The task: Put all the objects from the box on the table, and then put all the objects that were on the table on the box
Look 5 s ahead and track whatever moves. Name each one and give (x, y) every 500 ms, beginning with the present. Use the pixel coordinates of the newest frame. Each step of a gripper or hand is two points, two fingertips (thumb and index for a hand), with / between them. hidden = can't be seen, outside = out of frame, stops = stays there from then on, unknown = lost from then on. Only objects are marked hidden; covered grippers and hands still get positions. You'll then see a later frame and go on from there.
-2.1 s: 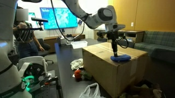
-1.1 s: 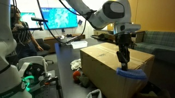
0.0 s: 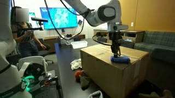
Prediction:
blue sponge: (120, 59) (112, 54) (107, 50) (106, 46) (105, 44) (116, 42) (129, 48) (137, 60) (135, 74) (128, 94) (128, 94)
large cardboard box: (115, 69) (114, 69) (113, 68) (112, 66) stops
human hand on the left: (30, 31)/(32, 32) (33, 33)/(36, 35) (38, 35)/(40, 37) (42, 35)/(44, 37) (42, 31)/(45, 33) (33, 27)/(35, 29) (25, 24)/(28, 27) (22, 24)/(25, 27) (21, 25)/(24, 27) (21, 25)/(24, 27) outside
human hand on the right: (43, 48)/(46, 48) (43, 47)/(46, 47) (43, 46)/(46, 46) (43, 45)/(46, 44) (43, 45)/(46, 44) (43, 46)/(46, 45) (41, 46)/(44, 46) (41, 47)/(44, 46) (41, 47)/(44, 46) (40, 47)/(43, 47) (39, 48)/(42, 47)
gripper: (116, 58)/(117, 58) (107, 53)/(107, 52) (105, 50)/(105, 49) (103, 46)/(103, 46) (103, 44)/(103, 44) (112, 39)/(112, 39) (127, 47)/(127, 47) (135, 59)/(135, 58) (135, 62)/(135, 61) (126, 74)/(132, 69) (114, 87)/(126, 81)

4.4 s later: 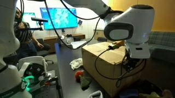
white plastic bag with red print: (95, 96) (95, 96) (95, 96) (95, 96) (95, 96) (95, 96) (97, 96) (100, 95) (102, 95) (104, 91) (122, 64)
human hand on the left: (21, 25)/(24, 27) outside outside outside outside outside outside outside outside outside (19, 6)/(22, 7)
human hand on the right: (40, 47)/(43, 47) (39, 47)/(42, 47) (38, 48)/(41, 48) (37, 48)/(40, 48) (37, 48)/(40, 48) (37, 48)/(40, 48) (37, 48)/(40, 48) (36, 49)/(40, 48) (36, 49)/(39, 49) (38, 48)/(41, 48) (39, 48)/(42, 47)
gripper: (128, 72)/(133, 68) (117, 84)/(128, 77) outside/(117, 95) outside outside outside outside outside outside outside (121, 75)/(124, 75)

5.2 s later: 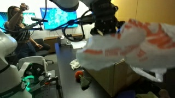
white plastic bag with red print: (133, 49) (125, 30) (119, 15) (122, 20) (120, 38) (117, 46) stops
human hand on the left: (24, 5)/(27, 7) (33, 15)/(35, 16) (42, 23)/(44, 24) (43, 24)/(46, 25) (41, 23)/(44, 24) (34, 20)/(36, 21) (21, 16)/(25, 18) (11, 17)/(15, 18) (8, 21)/(12, 23) (8, 26)/(12, 28) outside
human hand on the right: (39, 48)/(42, 47) (40, 47)/(43, 47) (40, 47)/(43, 46) (41, 47)/(44, 46) (41, 47)/(44, 46) (41, 47)/(45, 47) (40, 48)/(43, 47) (39, 49)/(42, 49) (38, 49)/(40, 50) (37, 50)/(39, 50) (36, 50)/(39, 51)
gripper: (115, 51)/(118, 50) (109, 19)/(111, 19) (112, 18)/(112, 18) (117, 23)/(118, 23) (114, 30)/(115, 30) (112, 31)/(111, 32) (110, 37)/(108, 38) (100, 51)/(99, 50) (89, 69)/(88, 65) (91, 75)/(86, 69) (84, 75)/(80, 69)

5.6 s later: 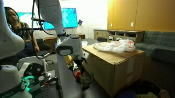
red plush radish with green leaves: (83, 79) (83, 79) (83, 79) (83, 79) (83, 80) (83, 80) (83, 80) (83, 80) (81, 78) (86, 69) (98, 58)
human hand on the left: outside (10, 28)/(13, 30) (12, 29)/(15, 30) (13, 29)/(16, 30) (15, 28)/(18, 30) outside outside outside (12, 14)/(16, 16) (16, 13)/(19, 15) (20, 11)/(24, 13)
gripper: (82, 73)/(78, 66) (81, 76)/(77, 69) (81, 75)/(77, 69) (81, 74)/(77, 68) (80, 76)/(76, 70) (81, 78)/(77, 72) (81, 78)/(79, 75) (81, 77)/(81, 76) (80, 75)/(79, 74) (82, 66)/(81, 65) (95, 54)/(94, 53)

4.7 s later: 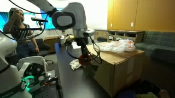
red plush radish with green leaves: (88, 65) (102, 54) (110, 46) (110, 44) (110, 46) (109, 48) (109, 50) stops
human hand on the left: (17, 12)/(21, 14) (23, 13)/(26, 15) (31, 19)/(33, 20) (34, 23)/(37, 24) (34, 25)/(37, 27) (34, 28)/(37, 29) (34, 28)/(37, 29) (33, 23)/(35, 25) (30, 22)/(33, 24) (25, 22)/(28, 23) (18, 21)/(21, 23)
gripper: (86, 62)/(86, 61) (99, 49)/(98, 48) (109, 42)/(109, 41) (108, 38)/(107, 37) (108, 36)/(107, 35) (106, 43)/(107, 43) (107, 48)/(107, 48) (106, 48)/(106, 46) (105, 43)/(105, 42) (102, 44)/(102, 43) (90, 48)/(91, 47)

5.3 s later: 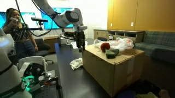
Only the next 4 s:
human hand on the left: (14, 21)/(17, 23) (15, 25)/(17, 27) (16, 29)/(19, 31) (20, 32)/(23, 34) (22, 32)/(25, 34) (25, 33)/(28, 34) (28, 33)/(30, 35) (27, 35)/(29, 36) (26, 36)/(29, 37)
human hand on the right: (35, 51)/(37, 53) (34, 50)/(36, 52) (34, 49)/(36, 51) (36, 48)/(38, 50) (37, 48)/(39, 49) (38, 47)/(40, 49) stops
gripper: (81, 52)/(84, 51) (70, 63)/(73, 60) (65, 66)/(67, 63) (70, 61)/(70, 58) (72, 58)/(72, 54) (73, 57)/(72, 54) (76, 58)/(75, 56) (79, 59)/(78, 57) (79, 62)/(78, 59)

